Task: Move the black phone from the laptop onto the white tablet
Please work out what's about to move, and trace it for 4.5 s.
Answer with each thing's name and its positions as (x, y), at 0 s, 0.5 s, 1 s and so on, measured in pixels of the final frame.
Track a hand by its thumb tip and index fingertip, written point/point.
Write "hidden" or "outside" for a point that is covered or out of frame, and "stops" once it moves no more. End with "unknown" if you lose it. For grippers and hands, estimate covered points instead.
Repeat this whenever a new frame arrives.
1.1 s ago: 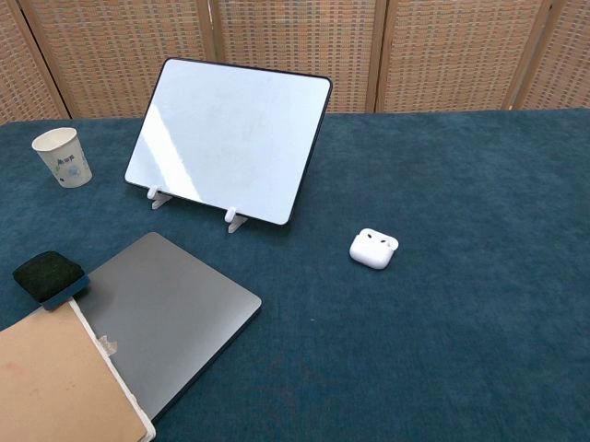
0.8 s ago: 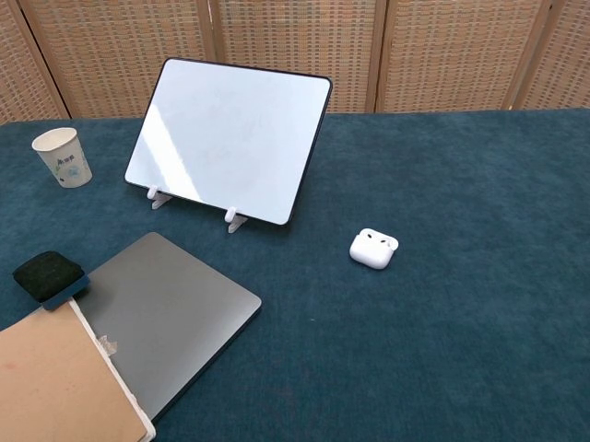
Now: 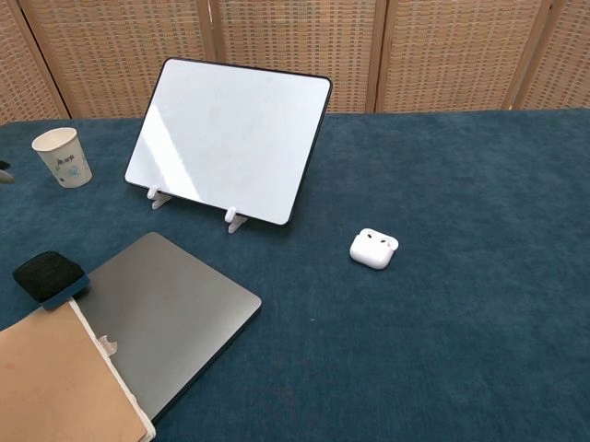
black and blue eraser block: (52, 280) (53, 280) (56, 277) (61, 219) (76, 104) (143, 87) (177, 124) (188, 134) stops
five-fingered robot hand: (0, 272)/(13, 180) (20, 303)/(80, 230) (51, 304)/(93, 247) (68, 246)/(86, 198) (91, 133)/(95, 81) (162, 113)/(163, 68) (192, 145)/(196, 106) (198, 151)/(212, 82) (164, 144)/(175, 47) (76, 133)/(78, 16)

